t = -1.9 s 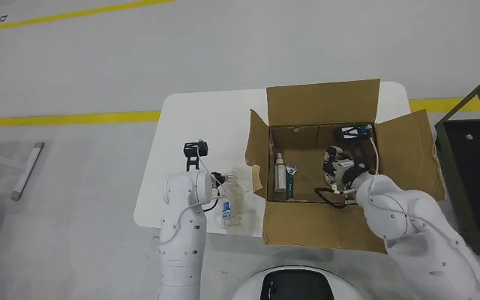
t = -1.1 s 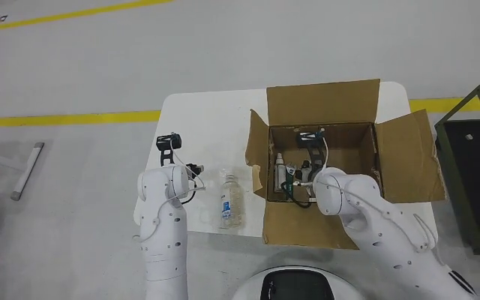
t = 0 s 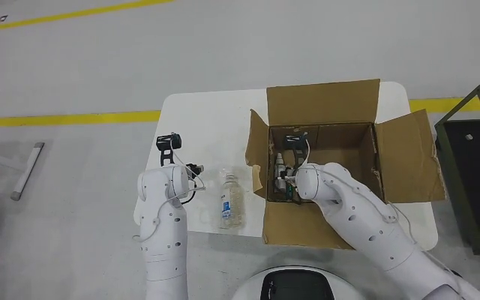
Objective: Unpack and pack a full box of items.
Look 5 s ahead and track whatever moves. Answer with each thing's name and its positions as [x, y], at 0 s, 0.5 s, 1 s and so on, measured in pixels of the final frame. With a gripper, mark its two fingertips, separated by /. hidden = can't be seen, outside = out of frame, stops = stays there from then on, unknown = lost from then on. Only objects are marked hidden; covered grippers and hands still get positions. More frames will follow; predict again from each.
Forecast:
white spray bottle: [280, 175] [281, 175] [281, 175] [282, 175] [292, 169] [316, 172] [318, 178] [318, 178] [318, 177] [315, 171] [313, 158]
robot's right gripper: [280, 173]/[294, 174] [275, 175]/[293, 175] [274, 175]/[294, 176] [274, 176]/[291, 177] [287, 171]/[294, 172] [312, 177]/[320, 177] [306, 179]/[334, 179] [300, 178]/[329, 178] [301, 184]/[327, 183] [308, 183]/[319, 183] [304, 157]/[313, 161]

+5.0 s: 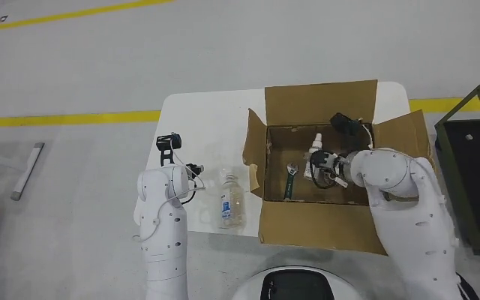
white spray bottle: [313, 158] [317, 148] [323, 136] [399, 114] [461, 136] [466, 176] [444, 202] [425, 215] [407, 212] [400, 211] [391, 214]
robot's right gripper: [304, 157]/[313, 161] [309, 142]/[311, 150] [314, 130]/[317, 136] [399, 97]/[401, 103] [453, 129]/[460, 135] [455, 174]/[467, 177] [431, 206]/[445, 208] [414, 218]/[427, 220] [395, 216]/[407, 218] [388, 215]/[407, 217] [390, 205]/[434, 211]

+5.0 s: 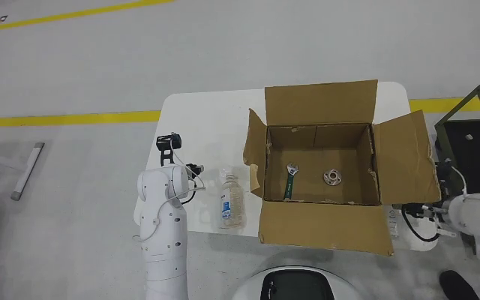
robot's right gripper: [390, 205]/[434, 211] [475, 140]/outside [414, 108]/[414, 108] [326, 158]/[327, 158] [314, 172]/[314, 172] [309, 170]/[309, 170] [288, 173]/[300, 171] [282, 179]/[301, 174] [279, 174]/[305, 167] [292, 174]/[297, 172] [277, 184]/[310, 174]

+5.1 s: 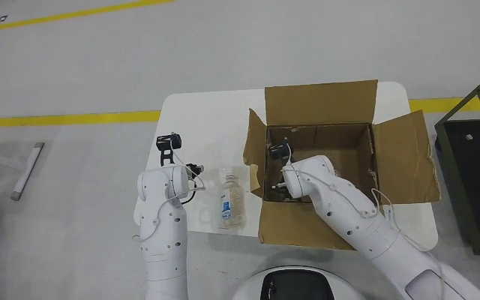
green-handled adjustable wrench: [290, 182] [290, 182] hidden hidden hidden hidden [306, 184] [308, 184] stops
robot's right gripper: [275, 187]/[309, 176] [282, 186]/[302, 180] [282, 187]/[303, 182] [283, 188]/[302, 184] [289, 188]/[298, 186] [302, 184]/[303, 184] [309, 183]/[319, 179] [311, 180]/[320, 174] [308, 187]/[325, 175] stops

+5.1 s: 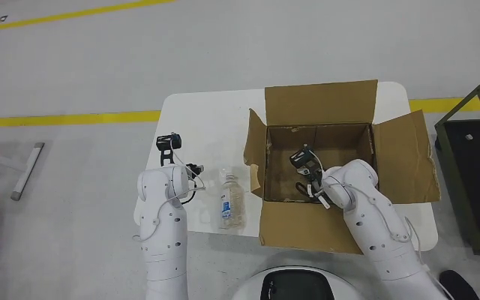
green-handled adjustable wrench: [311, 184] [312, 184] [311, 183] [311, 181] [309, 164] [308, 160] [316, 152] [365, 117] [433, 106] [438, 106] [447, 144]
robot's right gripper: [306, 187]/[322, 177] [308, 185]/[322, 175] [308, 186]/[319, 179] [308, 179]/[309, 179] [304, 164]/[306, 164] [304, 159]/[305, 160] [303, 160]/[304, 160] [362, 111]/[361, 111] [428, 104]/[426, 104] [434, 103]/[432, 103] [453, 136]/[453, 135]

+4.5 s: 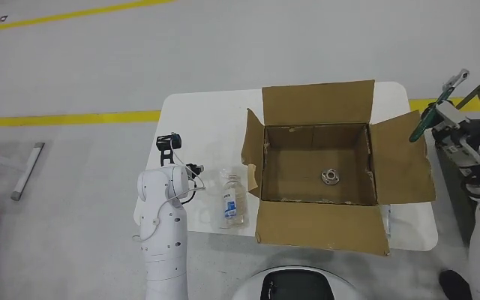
green-handled adjustable wrench: [438, 106] [447, 144] [457, 182] [435, 210] [424, 212] [419, 210] [409, 211] [405, 212] stops
robot's right gripper: [434, 103]/[432, 103] [453, 136]/[453, 135] [452, 181]/[453, 181] [428, 207]/[430, 207] [419, 207]/[420, 206] [416, 204]/[418, 204] [402, 207]/[404, 207] [402, 208]/[404, 208] [391, 209]/[409, 207] [446, 174]/[451, 174] [477, 116]/[477, 116]

